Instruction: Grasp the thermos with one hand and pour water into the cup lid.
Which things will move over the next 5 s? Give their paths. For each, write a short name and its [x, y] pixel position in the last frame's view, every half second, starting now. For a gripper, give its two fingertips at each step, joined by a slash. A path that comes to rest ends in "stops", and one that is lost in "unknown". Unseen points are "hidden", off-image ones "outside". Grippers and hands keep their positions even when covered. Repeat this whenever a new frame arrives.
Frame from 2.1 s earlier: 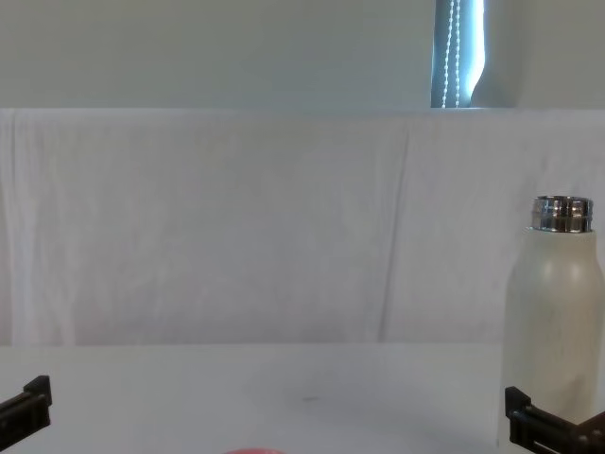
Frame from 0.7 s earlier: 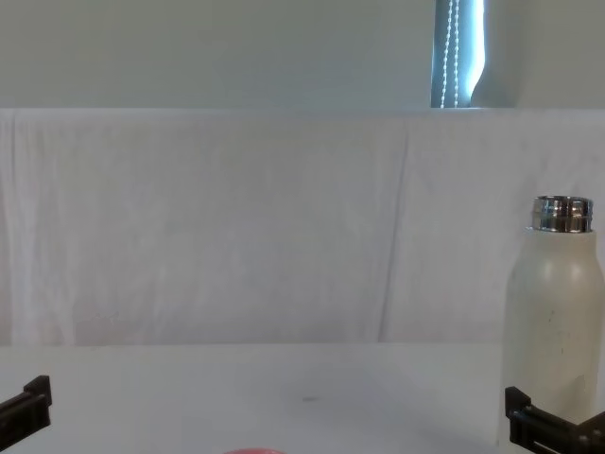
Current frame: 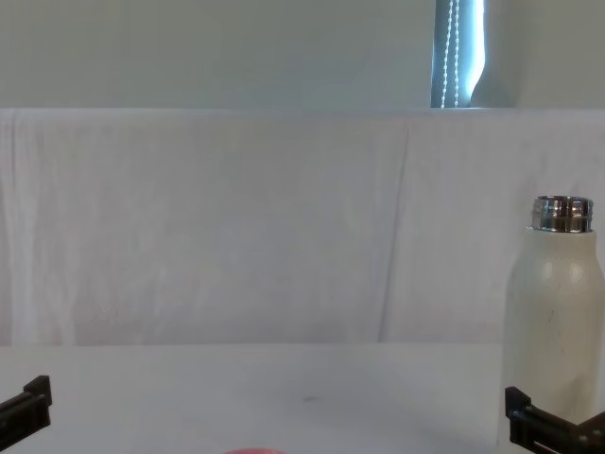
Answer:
robot's right gripper: [509, 386]/outside [509, 386]/outside [509, 386]/outside [509, 386]/outside [508, 388]/outside [512, 389]/outside [523, 376]/outside [522, 376]/outside [515, 383]/[596, 380] [513, 388]/[592, 385] [506, 383]/[584, 379]

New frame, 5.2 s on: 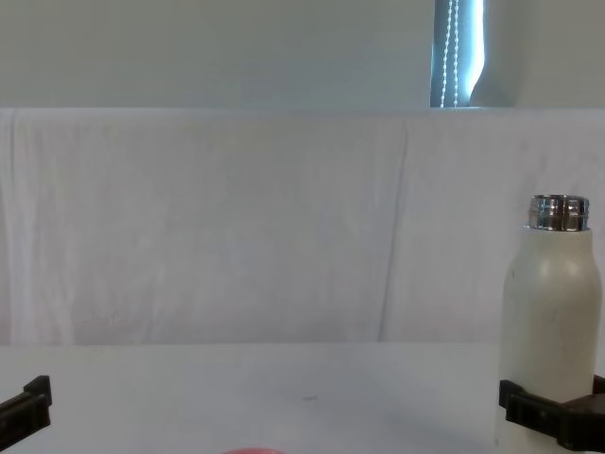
white thermos: [550, 337] [541, 335] [542, 334] [544, 334] [545, 334] [545, 334] [546, 324] [547, 299] [540, 287] [519, 294] [498, 302]
robot's right gripper: [502, 381]/[580, 378] [492, 380]/[569, 376] [483, 371]/[559, 367] [487, 372]/[562, 370] [488, 373]/[560, 370] [489, 373]/[561, 370] [489, 372]/[561, 370] [491, 343]/[565, 333] [495, 322]/[571, 290] [494, 331]/[568, 276] [483, 358]/[548, 287]

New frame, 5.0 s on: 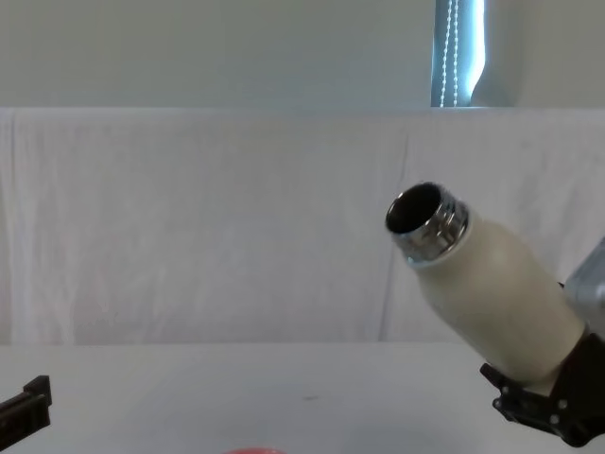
white thermos: [498, 302] [476, 327] [463, 328] [450, 339] [436, 350] [423, 355] [411, 357] [405, 365] [400, 372] [393, 372] [384, 376]
robot's right gripper: [483, 358]/[548, 287] [476, 383]/[532, 301] [464, 380]/[518, 294] [447, 400]/[493, 308] [442, 414]/[474, 316] [445, 392]/[475, 295] [434, 389]/[462, 292] [433, 396]/[457, 299] [429, 400]/[449, 303] [429, 398]/[450, 301] [418, 404]/[438, 307]

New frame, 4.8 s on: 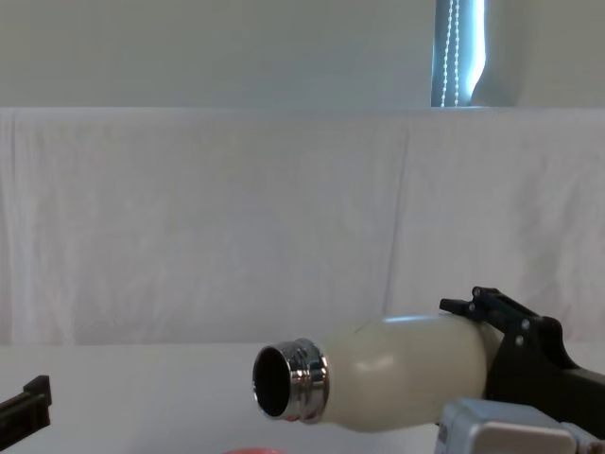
white thermos: [389, 373] [376, 381] [379, 382] [382, 382] [381, 383] [380, 381] [379, 382] [379, 381] [377, 379] stops
robot's right gripper: [422, 401]/[442, 304] [410, 410]/[429, 313] [412, 411]/[430, 313] [414, 410]/[432, 313] [414, 409]/[431, 312] [413, 405]/[431, 309] [413, 406]/[430, 310] [414, 405]/[430, 309] [413, 403]/[429, 307] stops

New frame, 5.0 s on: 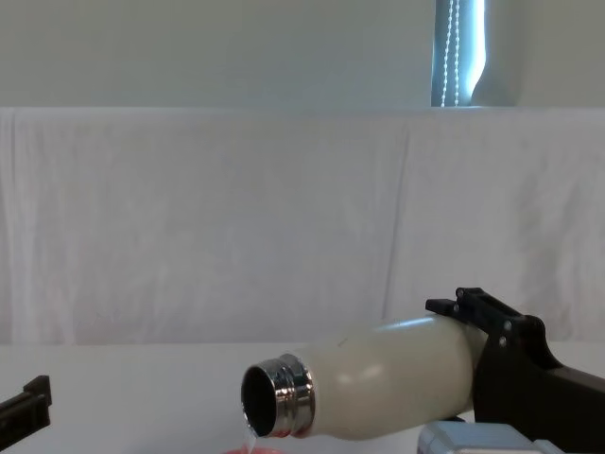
white thermos: [375, 377] [375, 378] [379, 379] [380, 380] [380, 378] [379, 378] [379, 379] [379, 379] [379, 378] [380, 371] [381, 364]

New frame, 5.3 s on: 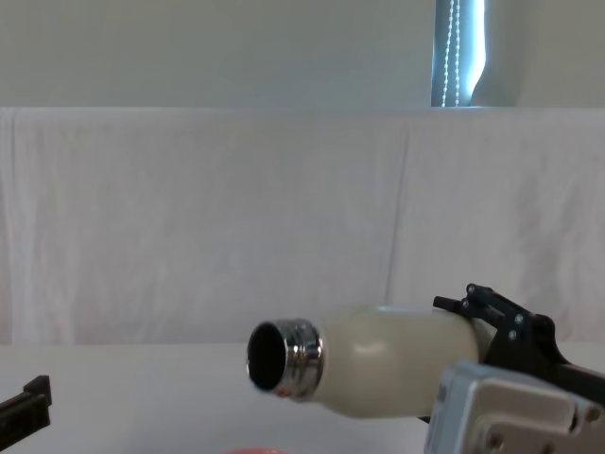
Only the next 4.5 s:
white thermos: [381, 360] [416, 316] [489, 277] [572, 267] [585, 280] [581, 297] [577, 314] [562, 327] [548, 334] [543, 334]
robot's right gripper: [410, 401]/[432, 304] [418, 381]/[458, 288] [460, 349]/[515, 270] [527, 326]/[596, 269] [544, 333]/outside [557, 331]/outside [532, 354]/[603, 333] [499, 354]/[562, 347] [492, 372]/[555, 368] [487, 374]/[551, 367]

